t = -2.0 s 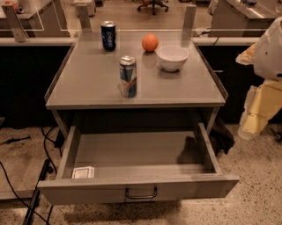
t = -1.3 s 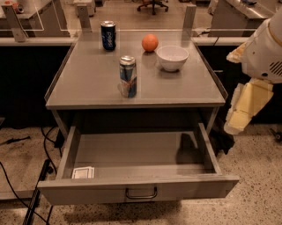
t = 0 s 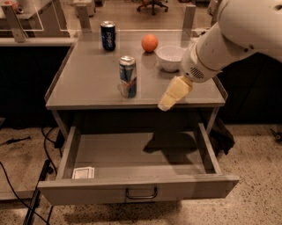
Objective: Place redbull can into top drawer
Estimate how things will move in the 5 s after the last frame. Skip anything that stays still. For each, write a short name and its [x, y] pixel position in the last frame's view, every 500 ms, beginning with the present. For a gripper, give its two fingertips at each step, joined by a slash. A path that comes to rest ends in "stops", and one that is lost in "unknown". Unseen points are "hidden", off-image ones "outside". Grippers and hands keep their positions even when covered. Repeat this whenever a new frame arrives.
robot gripper: [162, 108]/[185, 54] [143, 101]/[166, 52] [135, 98]/[159, 52] [133, 97]/[157, 51] [126, 94]/[151, 50] [117, 90]/[142, 50] [109, 88]/[137, 51] [112, 83]/[131, 59] [113, 81]/[126, 63] [115, 77]/[123, 66] [115, 77]/[123, 66]

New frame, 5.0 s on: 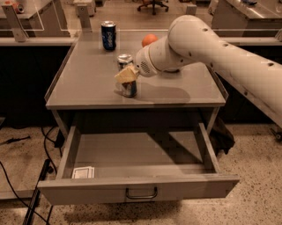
Red Bull can: [127, 76] [133, 74] [139, 73] [144, 76] [145, 79] [148, 97] [147, 119] [145, 132] [147, 137] [149, 142] [148, 147]
robot gripper: [115, 77]/[123, 66] [121, 77]/[128, 65] [126, 77]/[134, 63] [131, 80]/[139, 64] [132, 83]/[140, 67] [136, 102]/[143, 85] [135, 124]/[142, 108] [134, 138]/[141, 121] [137, 143]/[143, 126] [139, 148]/[145, 132] [139, 153]/[144, 138]

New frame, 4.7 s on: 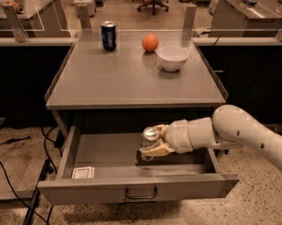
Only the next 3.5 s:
Red Bull can: [149, 144] [147, 148] [146, 151] [144, 151] [142, 152] [141, 152] stops
robot gripper: [140, 150]/[145, 134] [138, 154]/[144, 139] [137, 156]/[142, 141] [135, 157]/[140, 143] [133, 158]/[138, 144] [135, 164]/[140, 138] [137, 170]/[142, 132] [138, 174]/[143, 128]

